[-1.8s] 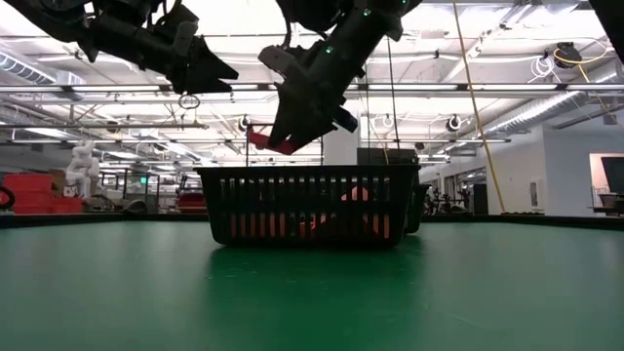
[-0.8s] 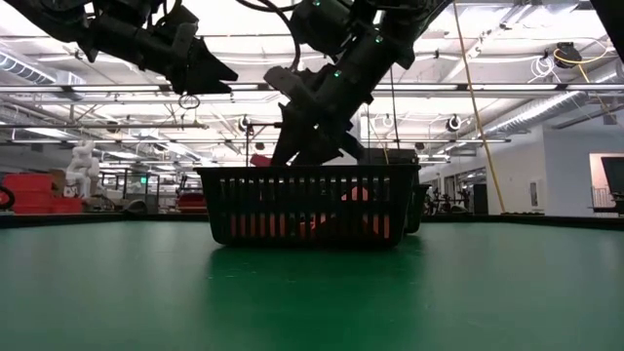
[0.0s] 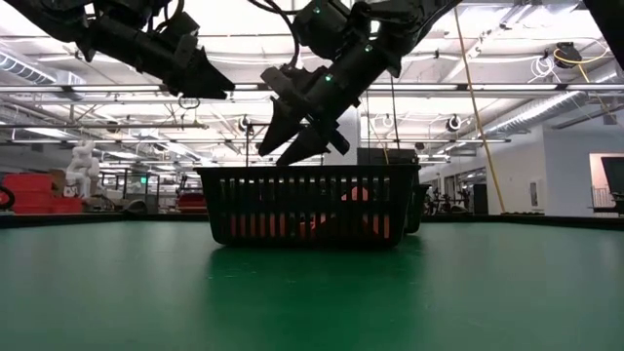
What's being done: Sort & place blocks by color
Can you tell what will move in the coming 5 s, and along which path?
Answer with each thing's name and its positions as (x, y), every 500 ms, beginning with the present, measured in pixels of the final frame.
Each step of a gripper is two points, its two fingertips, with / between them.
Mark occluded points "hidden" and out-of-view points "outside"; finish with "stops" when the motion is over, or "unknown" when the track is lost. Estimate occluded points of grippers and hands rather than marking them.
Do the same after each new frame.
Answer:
robot's left gripper: (228, 96)/(236, 89) (227, 96)/(236, 90) (217, 104)/(229, 103) (246, 135)/(252, 132) (272, 166)/(270, 169) (271, 194)/(264, 200) (277, 192)/(271, 196) (280, 197)/(273, 198) (278, 212)/(271, 214) (282, 219)/(276, 223) (277, 221)/(273, 224)
robot's right gripper: (263, 156)/(279, 166) (288, 136)/(300, 142) (300, 143)/(313, 144) (308, 84)/(323, 87) (372, 65)/(383, 77) (390, 33)/(398, 49) (390, 24)/(397, 42) (390, 22)/(397, 40) stops

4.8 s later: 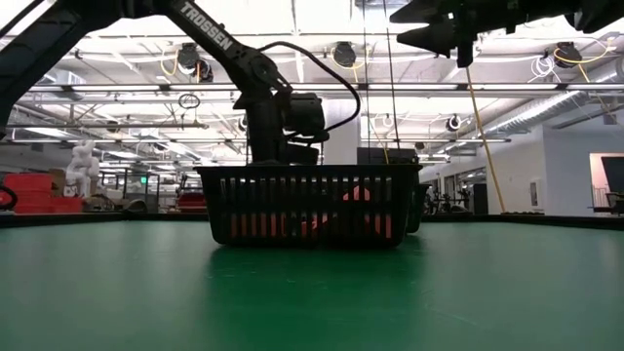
robot's left gripper: (280, 222)/(274, 225) (272, 221)/(269, 224) (272, 208)/(270, 211) (289, 171)/(287, 172) (279, 159)/(275, 159) (276, 155)/(276, 155) (288, 162)/(288, 162) (309, 179)/(328, 171) (296, 201)/(311, 201) (295, 208)/(307, 207) (279, 206)/(289, 209)

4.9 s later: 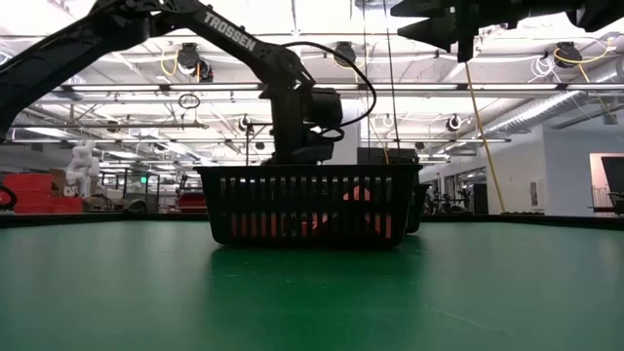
red rectangular block: hidden hidden hidden hidden hidden (105, 217) (53, 220) stops
robot's left gripper: (289, 208)/(300, 208) (268, 203)/(277, 206) (273, 197)/(283, 198) (269, 213)/(284, 216) (272, 215)/(279, 217) (272, 216)/(273, 216) (251, 166)/(255, 167) (207, 135)/(210, 130) (168, 153)/(168, 149) (104, 187)/(94, 183) (66, 196)/(39, 191)

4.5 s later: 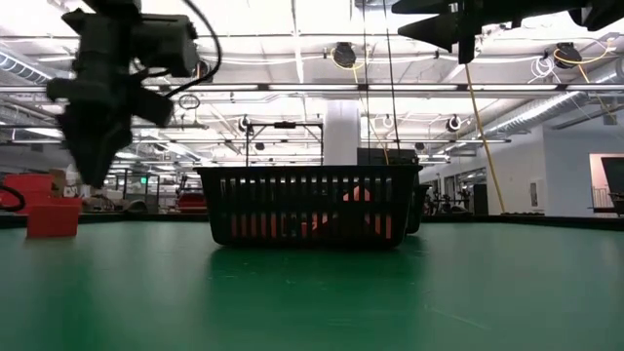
red rectangular block: (53, 220) (53, 220) (53, 220) (53, 220) (79, 207) (221, 140) hidden hidden hidden hidden hidden
robot's left gripper: (104, 187)/(94, 183) (66, 196)/(39, 191) (80, 202)/(41, 204) (59, 235)/(22, 243) (44, 234)/(31, 236) (234, 139)/(234, 133) (262, 182)/(264, 177) (271, 113)/(278, 97) (230, 69)/(229, 49) (176, 69)/(172, 56) (151, 84)/(151, 84)
robot's right gripper: (393, 8)/(399, 28) (393, 8)/(399, 28) (393, 8)/(399, 28) (393, 7)/(399, 28) (393, 7)/(399, 27) (393, 5)/(399, 26) (393, 7)/(399, 27) (394, 17)/(401, 35) (423, 6)/(423, 25) (464, 18)/(462, 26) (485, 38)/(485, 38)

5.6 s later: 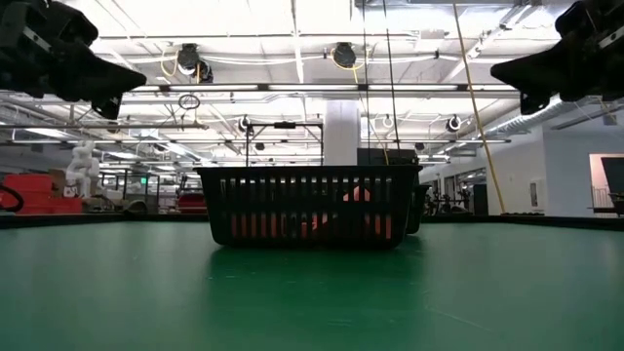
robot's left gripper: (145, 80)/(145, 80) (144, 86)/(144, 86) (153, 102)/(152, 102) (154, 108)/(153, 108) stops
robot's right gripper: (496, 70)/(496, 70) (497, 83)/(497, 83) (492, 99)/(492, 99) (491, 104)/(491, 104) stops

